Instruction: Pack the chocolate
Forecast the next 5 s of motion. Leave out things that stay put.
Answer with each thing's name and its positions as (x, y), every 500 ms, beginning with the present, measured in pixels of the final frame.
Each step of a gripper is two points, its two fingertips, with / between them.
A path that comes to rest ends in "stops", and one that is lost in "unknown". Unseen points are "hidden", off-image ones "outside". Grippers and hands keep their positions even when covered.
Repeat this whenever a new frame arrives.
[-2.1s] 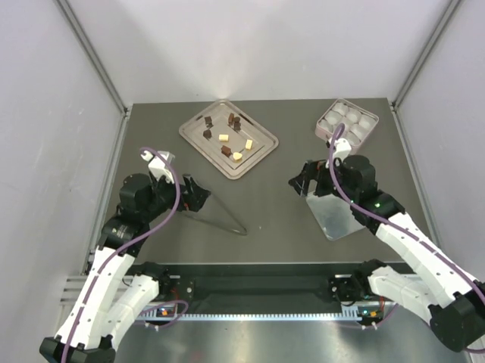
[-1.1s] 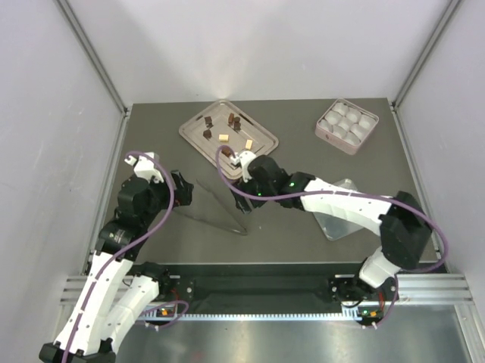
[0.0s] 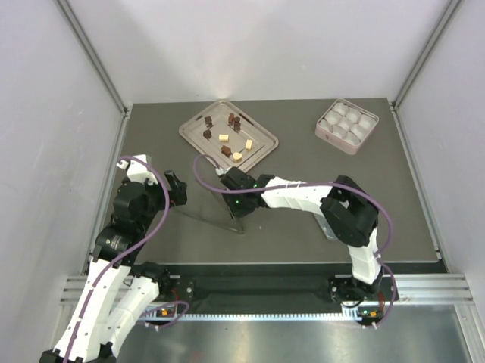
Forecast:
metal tongs: (212, 209) (216, 205) (225, 199) (252, 193) (271, 205) (270, 206) (270, 206) (269, 207) (267, 207) (269, 204) (277, 196)
robot's right gripper: (233, 216)/(238, 214) (234, 214)/(239, 212) (244, 206)/(244, 206) (277, 202)/(277, 202) (292, 219)/(294, 218) (273, 216)/(296, 208) (266, 219)/(288, 206) (264, 216)/(285, 204) (263, 215)/(283, 204) (263, 213)/(282, 204) (274, 201)/(290, 193)

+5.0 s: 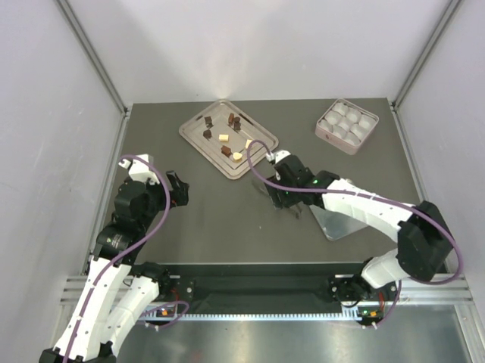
metal tongs: (277, 196) (273, 183) (256, 154) (259, 158) (262, 160) (263, 157) (262, 154) (265, 150) (294, 132) (350, 108) (360, 115)
white chocolate block: (249, 144) (249, 144) hidden hidden (249, 144) (249, 144) (249, 143) (251, 139) (283, 117) (343, 84) hidden
robot's right gripper: (275, 203)/(291, 195) (271, 191)/(285, 183) (255, 158)/(265, 151) (261, 158)/(271, 152) (262, 165)/(269, 160) (262, 163)/(272, 157) (261, 160)/(270, 155) (263, 159)/(269, 156) (276, 143)/(281, 141) (354, 108)/(360, 109) (363, 116)/(369, 117)

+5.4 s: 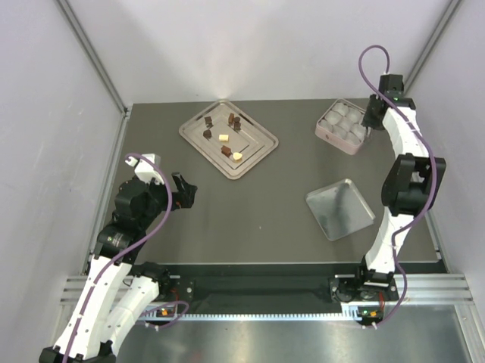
metal tongs: (369, 121) (367, 124) (359, 120) (281, 137) (264, 155) (261, 161) (260, 160) (263, 152) (271, 138) (309, 119) (356, 112)
white heart-shaped chocolate: (237, 157) (237, 157) (237, 157) (237, 157) (237, 157) (237, 156) (238, 155) (242, 145) (252, 127) (296, 103) (351, 93)
robot's right gripper: (366, 126)/(372, 127) (363, 131)/(371, 133) (357, 126)/(366, 129) (280, 144)/(288, 140) (262, 164)/(269, 156) (261, 170)/(268, 163) (260, 168)/(266, 161) (259, 166)/(264, 160) (259, 155)/(264, 151) (322, 115)/(328, 114) (351, 115)/(358, 116)

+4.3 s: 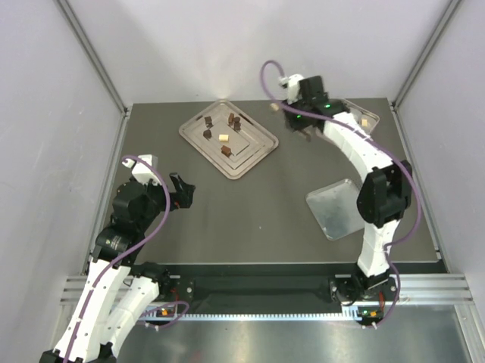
metal tongs: (290, 122) (347, 112) (356, 118) (356, 123) (355, 123) (301, 133) (255, 150) (245, 161) (246, 159) stops
white heart-shaped chocolate: (274, 107) (341, 95) hidden hidden hidden hidden (353, 118) stops
robot's right gripper: (288, 126)/(294, 123) (351, 114)/(358, 114) (352, 122)/(360, 122) (352, 127)/(361, 128) (349, 125)/(359, 126) (299, 125)/(310, 124) (254, 156)/(262, 150) (244, 169)/(251, 161) (245, 164)/(253, 155) stops

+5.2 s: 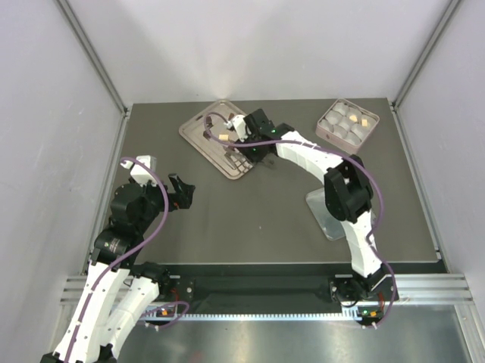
metal tongs: (249, 154) (290, 123) (318, 121) (346, 120) (345, 120) (344, 120) (332, 120) (263, 134) (248, 144) (244, 145) (242, 144)
brown chocolate block: (230, 146) (273, 108) hidden hidden hidden (333, 118) stops
robot's right gripper: (249, 161)/(255, 155) (281, 128)/(289, 124) (346, 116)/(355, 116) (344, 122)/(353, 122) (341, 124)/(351, 125) (342, 120)/(352, 121) (336, 117)/(346, 118) (256, 141)/(265, 135) (250, 156)/(258, 149) (245, 149)/(252, 142) (243, 152)/(250, 145)

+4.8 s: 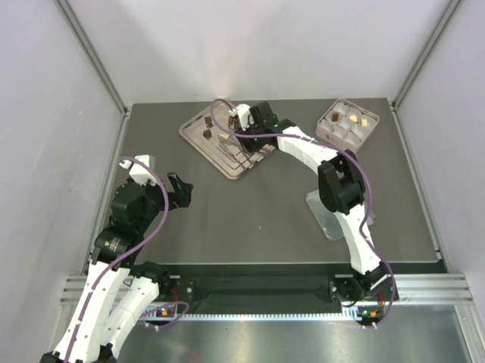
metal tongs: (242, 144) (242, 144) (252, 141) (286, 126) (338, 117) (350, 116) (351, 121) (348, 121) (347, 119) (316, 106) (263, 130)
white chocolate block: (224, 138) (224, 136) (233, 132) (270, 113) (333, 101) hidden hidden hidden (342, 111) hidden (342, 111)
robot's right gripper: (243, 151)/(251, 144) (242, 151)/(248, 146) (247, 149)/(251, 146) (287, 131)/(292, 130) (337, 120)/(343, 121) (346, 118)/(352, 118) (347, 122)/(354, 123) (345, 121)/(351, 122) (343, 119)/(351, 120) (302, 112)/(311, 111) (260, 138)/(268, 134)

